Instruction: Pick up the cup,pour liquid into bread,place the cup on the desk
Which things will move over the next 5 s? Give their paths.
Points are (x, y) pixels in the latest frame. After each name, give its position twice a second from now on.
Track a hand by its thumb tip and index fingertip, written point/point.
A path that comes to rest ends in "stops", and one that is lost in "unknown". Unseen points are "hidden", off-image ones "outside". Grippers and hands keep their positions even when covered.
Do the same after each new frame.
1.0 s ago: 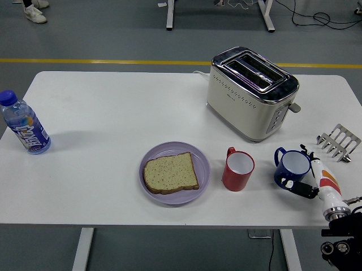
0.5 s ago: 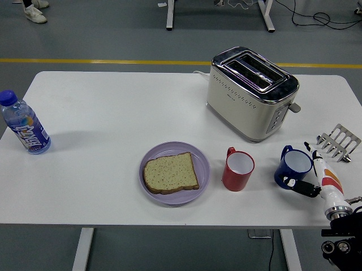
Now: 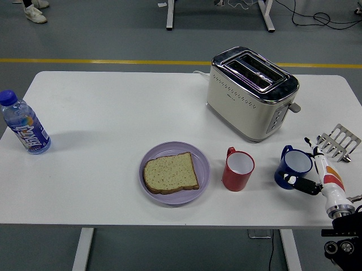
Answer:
white and black robot hand: (280, 173)/(306, 139) (287, 155)/(319, 121) (304, 137)/(331, 112) (318, 126)/(337, 109) (324, 126)/(340, 111) (330, 120)/(345, 105) (322, 116)/(330, 103) (321, 123)/(318, 105) (322, 122)/(315, 105) (321, 122)/(314, 106) (321, 125)/(313, 110)

